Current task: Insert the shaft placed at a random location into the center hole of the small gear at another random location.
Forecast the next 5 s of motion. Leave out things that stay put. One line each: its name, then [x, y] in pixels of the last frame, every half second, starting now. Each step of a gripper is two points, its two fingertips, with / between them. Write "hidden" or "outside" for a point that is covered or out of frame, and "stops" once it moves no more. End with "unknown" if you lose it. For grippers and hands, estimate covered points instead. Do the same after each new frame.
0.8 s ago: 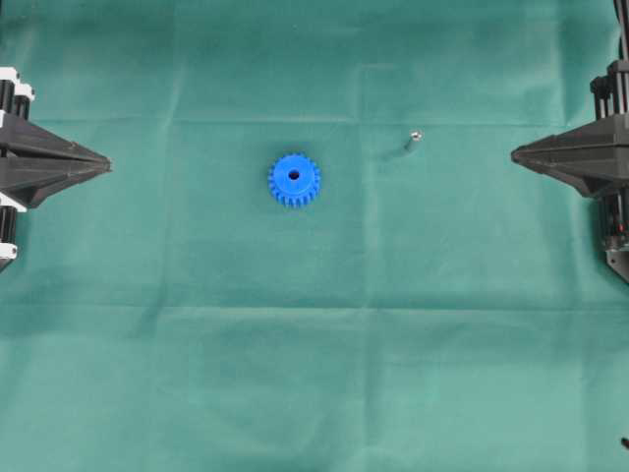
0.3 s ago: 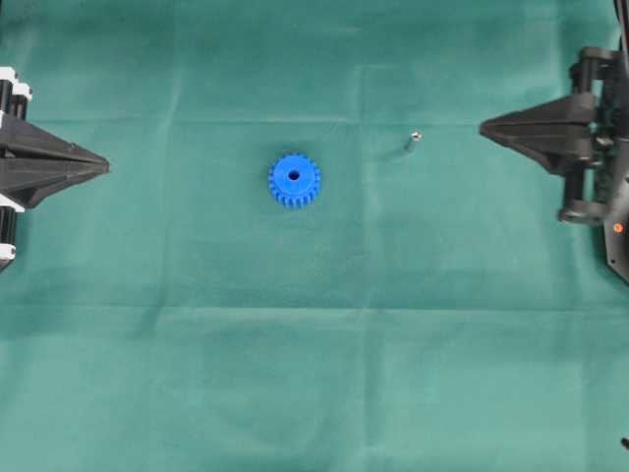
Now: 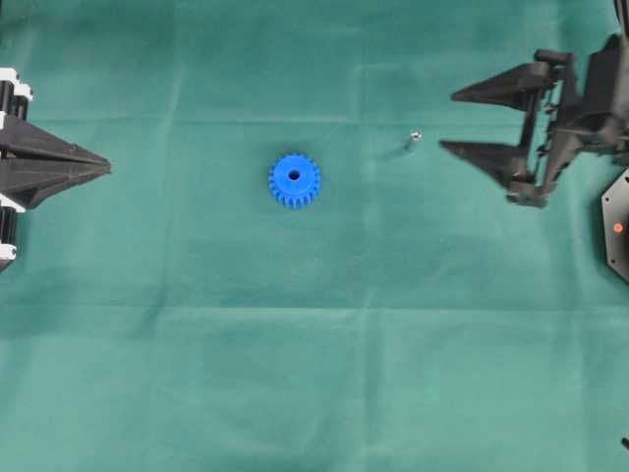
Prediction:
small metal shaft: [413, 142] [413, 142] [414, 138] [408, 139] [380, 141] [346, 144] [316, 147] [301, 155] [286, 163] stops
robot's right gripper: [435, 147]/[448, 88] [403, 150]/[420, 101] [404, 137]/[413, 112] [400, 132]/[403, 124] [402, 113]/[405, 104] [375, 121]/[377, 112] [290, 146]/[292, 137] [275, 154]/[276, 145] [273, 161]/[275, 152] [274, 161]/[275, 152] [275, 156]/[277, 147]

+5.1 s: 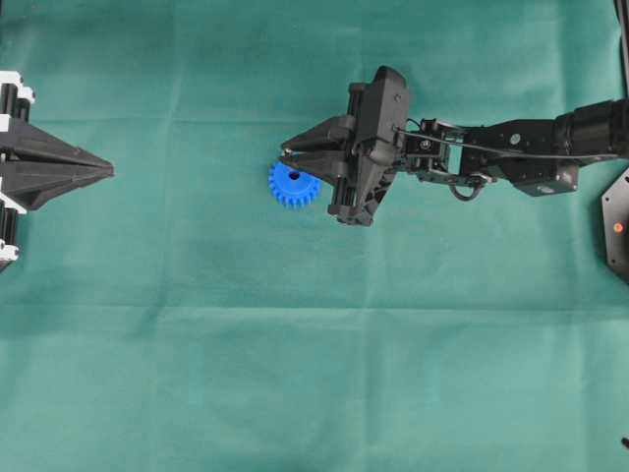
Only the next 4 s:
small metal shaft: [288, 159] [288, 166] [292, 163] [293, 163] [290, 168] [293, 174] [293, 177] stops
robot's right gripper: [275, 156]/[276, 147] [276, 164]/[278, 155] [279, 158]/[281, 149] [280, 160]/[282, 151] [278, 165]/[279, 156] [281, 171]/[282, 162] [278, 190]/[287, 143] [278, 188]/[288, 138] [287, 186]/[296, 135]

